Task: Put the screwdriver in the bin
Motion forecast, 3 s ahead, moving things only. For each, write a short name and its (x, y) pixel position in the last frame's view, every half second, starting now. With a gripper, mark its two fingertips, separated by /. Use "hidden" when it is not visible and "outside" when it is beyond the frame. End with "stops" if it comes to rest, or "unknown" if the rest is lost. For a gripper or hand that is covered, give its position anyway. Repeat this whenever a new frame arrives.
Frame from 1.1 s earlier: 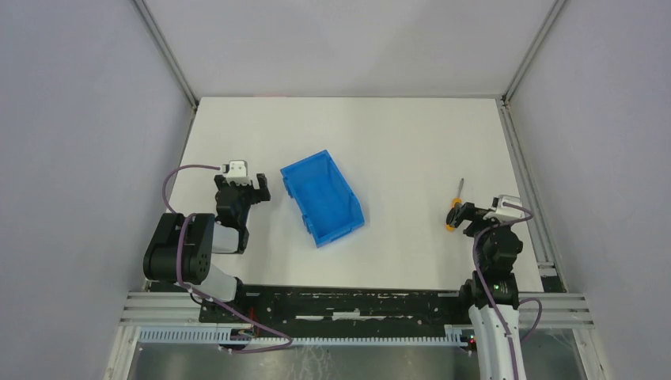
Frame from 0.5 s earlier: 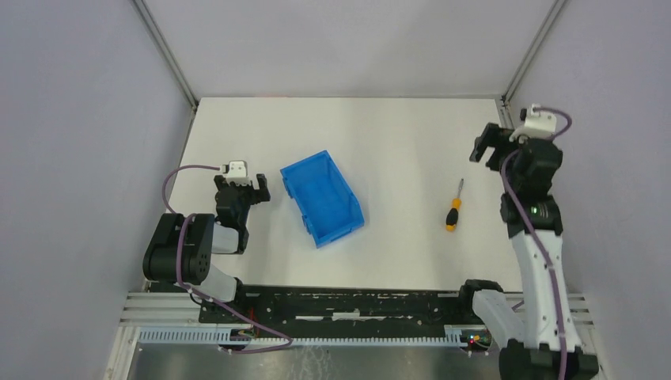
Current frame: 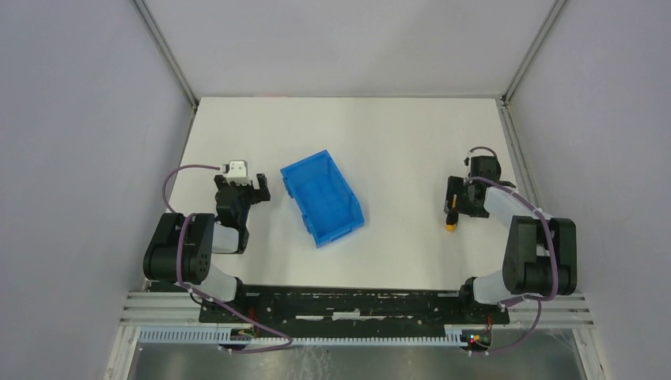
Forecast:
screwdriver with orange and black handle: (455, 206) (471, 181) (391, 157) (325, 193) (322, 207) stops
right gripper: (447, 209)/(460, 211) (466, 186)/(477, 186) (390, 166)/(402, 163) (328, 202)/(337, 196) (320, 212)/(333, 204) (359, 191)/(377, 188) (409, 207)/(451, 206)

